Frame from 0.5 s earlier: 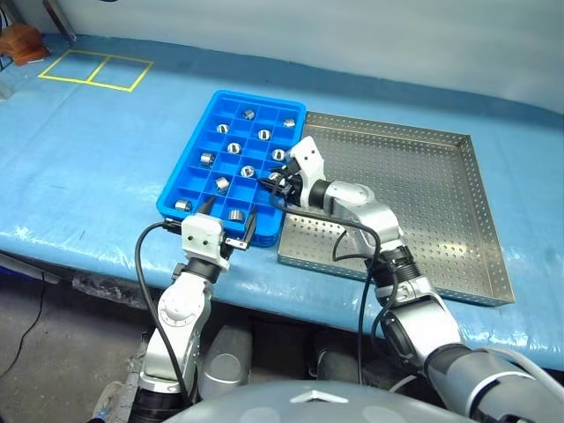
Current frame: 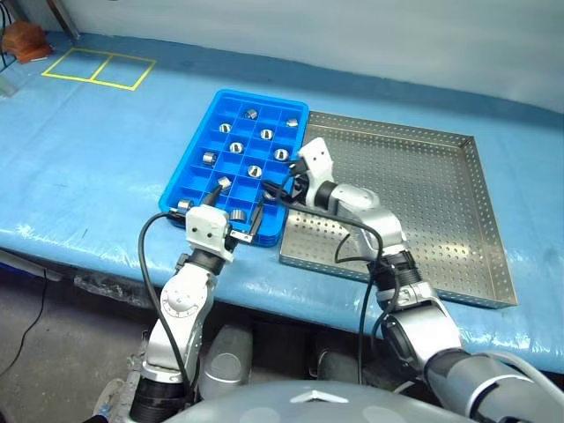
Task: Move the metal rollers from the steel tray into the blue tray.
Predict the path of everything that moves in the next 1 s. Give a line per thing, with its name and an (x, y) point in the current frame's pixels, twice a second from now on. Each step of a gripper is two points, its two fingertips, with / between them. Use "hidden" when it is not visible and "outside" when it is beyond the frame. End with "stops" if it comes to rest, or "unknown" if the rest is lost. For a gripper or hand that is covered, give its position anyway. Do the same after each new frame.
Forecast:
metal roller: (271, 194) (235, 198) (209, 204)
left gripper: (222, 184)/(263, 197) (255, 174)/(291, 193) (267, 169)/(300, 190)
right gripper: (262, 182)/(284, 162) (319, 179)/(351, 167) (344, 184)/(380, 174)

